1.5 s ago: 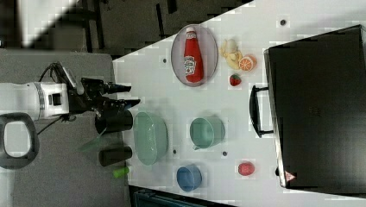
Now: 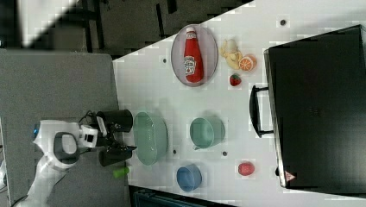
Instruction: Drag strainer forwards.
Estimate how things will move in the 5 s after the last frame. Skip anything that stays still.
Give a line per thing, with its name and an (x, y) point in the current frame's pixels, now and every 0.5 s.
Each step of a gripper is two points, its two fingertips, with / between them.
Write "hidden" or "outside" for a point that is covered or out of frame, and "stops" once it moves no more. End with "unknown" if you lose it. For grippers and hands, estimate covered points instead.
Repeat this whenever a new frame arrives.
green strainer: (150, 138) (150, 138) (150, 138) (150, 138) (150, 136) (147, 128) (144, 116) (143, 109) (142, 102) (141, 95) (141, 95)
robot gripper: (129, 129)/(137, 148) (140, 126)/(145, 145) (147, 125)/(149, 143) (149, 124)/(151, 142) (150, 119)/(152, 137) (148, 107)/(150, 124) (146, 96)/(149, 113) (144, 88)/(147, 105) (143, 81)/(145, 99) (141, 74)/(142, 92) (125, 76)/(128, 95)

